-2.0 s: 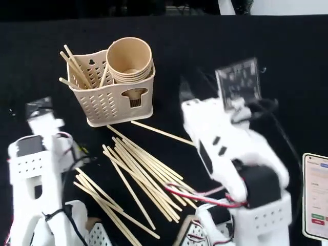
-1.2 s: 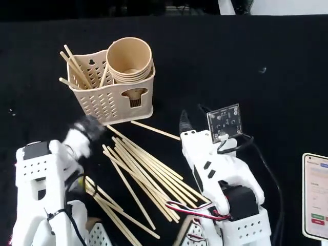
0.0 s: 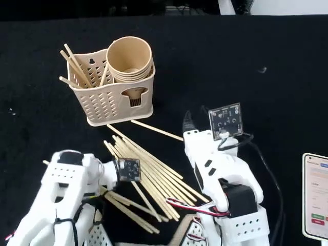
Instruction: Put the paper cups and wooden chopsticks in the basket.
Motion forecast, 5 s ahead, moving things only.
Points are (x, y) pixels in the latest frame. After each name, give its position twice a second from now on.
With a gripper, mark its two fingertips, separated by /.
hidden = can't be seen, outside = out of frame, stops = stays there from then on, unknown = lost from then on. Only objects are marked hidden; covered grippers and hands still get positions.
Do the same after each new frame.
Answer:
wooden chopstick: (165, 170) (165, 170) (163, 150) (161, 139) stops
wooden chopstick: (157, 169) (157, 169) (165, 159) (170, 152) stops
wooden chopstick: (84, 184) (88, 182) (87, 189) (86, 191) (87, 188) stops
wooden chopstick: (125, 200) (128, 193) (114, 180) (105, 172) stops
wooden chopstick: (115, 203) (118, 187) (127, 185) (133, 183) (133, 183) (130, 183) (121, 182) (107, 166) (91, 139) (96, 131) (108, 135)
wooden chopstick: (120, 203) (123, 191) (113, 181) (108, 175) (107, 176) (102, 176) (92, 173) (84, 152) (84, 102) (80, 55) (74, 36)
wooden chopstick: (132, 181) (136, 181) (140, 171) (142, 166) (141, 166) stops
wooden chopstick: (143, 177) (143, 177) (146, 172) (148, 168) stops
wooden chopstick: (140, 181) (140, 181) (145, 170) (148, 164) stops
wooden chopstick: (146, 183) (146, 183) (152, 173) (155, 167) stops
wooden chopstick: (149, 171) (149, 171) (154, 163) (157, 158) stops
left gripper: (88, 183)/(91, 197) (89, 173)/(89, 186) (83, 173)/(86, 186) (89, 174)/(92, 187) (102, 176)/(104, 188) (99, 176)/(100, 184) (90, 172)/(92, 177) (84, 153)/(86, 156) (82, 122)/(86, 124) (78, 73)/(84, 73) (73, 41)/(83, 39)
right gripper: (188, 111)/(202, 106) (187, 110)/(201, 106) (187, 110)/(201, 106) (187, 110)/(201, 106) (187, 110)/(201, 106) (191, 109)/(205, 105) (202, 107)/(215, 105) (214, 103)/(227, 104) (220, 100)/(233, 103) stops

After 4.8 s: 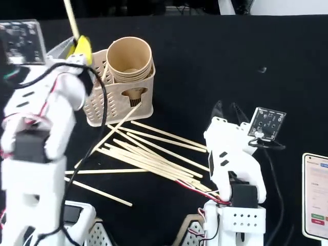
wooden chopstick: (76, 33) (72, 41) (84, 73) (84, 73) (84, 73) (84, 73) (84, 73) (84, 73) (84, 73) (83, 67) (84, 70)
left gripper: (75, 37)/(82, 36) (71, 46)/(85, 43) (70, 71)/(86, 67) (90, 118)/(105, 119) (98, 137)/(113, 142) (100, 138)/(114, 144) (101, 139)/(116, 146) (101, 142)/(114, 148) (101, 144)/(113, 151) (102, 141)/(115, 147) (100, 148)/(111, 155)

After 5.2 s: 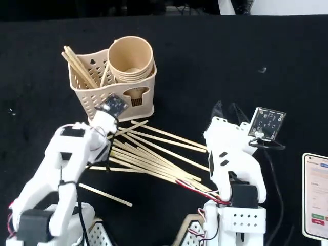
wooden chopstick: (105, 169) (104, 171) (103, 174) (102, 176) (102, 176) (104, 177) (112, 163) (90, 104) (85, 87) (85, 82) (85, 77)
wooden chopstick: (137, 169) (135, 171) (134, 173) (132, 175) (132, 175) (130, 179) (124, 166) (97, 107) (95, 86) (100, 77) (106, 68)
left gripper: (98, 154)/(108, 161) (85, 151)/(96, 155) (72, 148)/(84, 148) (59, 145)/(72, 141) (39, 136)/(51, 134) (32, 138)/(42, 139) (33, 140)/(43, 142) (35, 141)/(44, 143) (35, 141)/(44, 143) stops
right gripper: (220, 100)/(233, 103) (195, 127)/(206, 124) (170, 153)/(179, 145) (145, 179)/(152, 166) (117, 183)/(123, 170) (110, 180)/(113, 173) (112, 164)/(114, 160) (114, 123)/(116, 119) (109, 103)/(114, 97) (102, 89)/(111, 82) (96, 75)/(108, 67)

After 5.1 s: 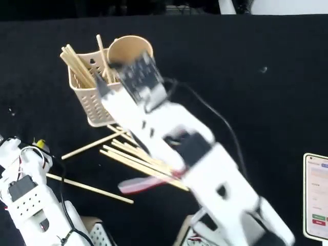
wooden chopstick: (147, 150) (147, 150) (147, 155) (148, 163) (149, 167) (150, 167) (151, 167) (152, 167) (154, 167) stops
wooden chopstick: (105, 139) (105, 139) (105, 146) (104, 155) (103, 159) (101, 154) (99, 150) (98, 145) (98, 140) stops
wooden chopstick: (144, 170) (144, 170) (143, 170) (142, 171) (141, 172) (140, 175) (140, 178) (136, 183) (131, 190) stops
wooden chopstick: (147, 165) (147, 165) (147, 168) (148, 173) (142, 167) (126, 147) (110, 127) (113, 134) (128, 161) (128, 175) (127, 178)
wooden chopstick: (155, 163) (155, 163) (150, 165) (143, 166) (140, 169) (140, 171) (140, 174) stops
wooden chopstick: (157, 160) (157, 160) (155, 163) (153, 166) (150, 168) (146, 167) (142, 165) (140, 165) stops
right gripper: (95, 72)/(108, 64) (127, 148)/(135, 136) (134, 164)/(140, 154) (134, 165)/(139, 158) (132, 161)/(136, 155) (128, 147)/(131, 141) (123, 134)/(126, 128) (125, 142)/(129, 136) (133, 165)/(138, 158) (133, 164)/(140, 153) (129, 158)/(136, 147)

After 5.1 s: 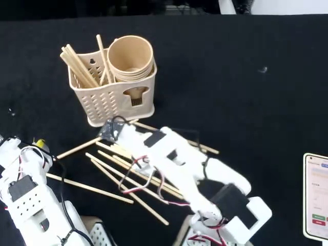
wooden chopstick: (174, 137) (174, 137) (174, 137) (174, 137) (173, 137) (170, 136) (167, 135) (142, 108) (112, 75) (82, 41) (85, 52)
wooden chopstick: (161, 139) (161, 139) (161, 139) (161, 139) (161, 138) (159, 136) (158, 133) (135, 105) (106, 70) (78, 35) (81, 48)
wooden chopstick: (155, 165) (150, 160) (160, 162) (168, 162) (170, 166) stops
wooden chopstick: (139, 163) (134, 154) (144, 165) (152, 174) stops
right gripper: (128, 157)/(134, 147) (126, 151)/(130, 144) (137, 151)/(142, 143) (162, 145)/(168, 134) (168, 143)/(174, 133) (162, 138)/(167, 131) (157, 134)/(160, 129) (134, 108)/(138, 104) (108, 77)/(113, 73) (81, 46)/(88, 42) (79, 51)/(88, 44)

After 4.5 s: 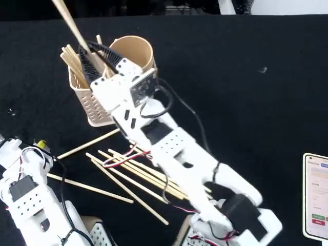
wooden chopstick: (82, 41) (85, 52) (87, 63) (89, 72) stops
wooden chopstick: (78, 35) (81, 48) (84, 62) (86, 73) stops
wooden chopstick: (170, 152) (170, 152) (170, 152) (170, 152) (170, 152) (166, 159) (162, 166) (157, 165) (145, 144) (110, 94) (83, 49)
wooden chopstick: (170, 166) (170, 166) (170, 166) (170, 166) (170, 166) (164, 167) (157, 168) (151, 163) (140, 140) (101, 80) (79, 33)
wooden chopstick: (85, 76) (85, 76) (85, 76) (85, 78) (85, 86) stops
wooden chopstick: (107, 67) (104, 67) (101, 68) (99, 68) stops
right gripper: (81, 46)/(88, 42) (79, 51)/(88, 44) (77, 56)/(88, 47) (79, 68)/(91, 57) (100, 108)/(108, 100) (117, 132)/(122, 125) (132, 152)/(136, 146) (140, 157)/(143, 152) (131, 135)/(134, 131) (103, 90)/(110, 87) (76, 44)/(86, 38)

